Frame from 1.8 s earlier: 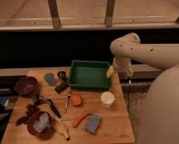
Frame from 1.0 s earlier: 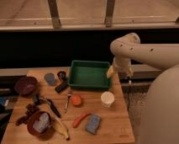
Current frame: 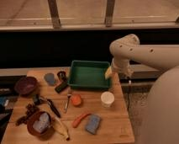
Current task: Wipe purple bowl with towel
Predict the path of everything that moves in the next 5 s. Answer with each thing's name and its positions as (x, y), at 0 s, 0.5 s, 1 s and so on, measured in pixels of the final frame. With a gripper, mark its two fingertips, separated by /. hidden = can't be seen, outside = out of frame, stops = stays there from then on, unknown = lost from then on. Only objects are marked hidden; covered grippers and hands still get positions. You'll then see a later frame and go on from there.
robot's right gripper: (108, 78)/(127, 75) (91, 80)/(109, 76) (74, 86)/(91, 79) (74, 85)/(91, 78) (64, 93)/(80, 83) (43, 112)/(59, 97) (41, 114)/(56, 98) (38, 121)/(54, 105) (34, 125)/(49, 108) (28, 131)/(43, 112) (27, 135)/(42, 117)

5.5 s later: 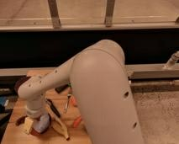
robot's right gripper: (29, 133)/(44, 115) (30, 133)/(46, 115) (31, 133)/(46, 115) (30, 134)/(45, 117) (30, 136)/(45, 118) (32, 134)/(43, 121) (33, 133)/(44, 120) (35, 131)/(47, 117) (36, 132)/(47, 119) (37, 134)/(48, 120) (41, 130)/(44, 125)

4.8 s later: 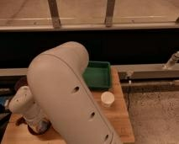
grey-blue towel: (41, 125) (41, 122) (42, 115) (41, 102) (37, 94) (33, 87) (31, 84) (32, 85) (30, 80) (30, 80) (27, 81)
robot's right gripper: (39, 133)/(47, 123) (42, 127)/(43, 125) (43, 118)/(44, 117) (44, 99)/(45, 99) (37, 88)/(38, 87) (30, 81)/(31, 81) (33, 86)/(33, 85) (32, 86)/(33, 85) (32, 81)/(33, 81) (32, 80)/(33, 80) (29, 81)/(30, 80)

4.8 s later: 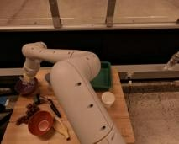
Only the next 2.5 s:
grey-blue towel: (27, 81) (27, 80) (27, 81) (27, 82) (25, 83) (22, 84)
robot's right gripper: (29, 82)/(30, 81) (28, 80)/(28, 79) (28, 80)/(29, 80) (28, 82)/(29, 82) (26, 82)/(27, 81) (23, 83)/(24, 82)

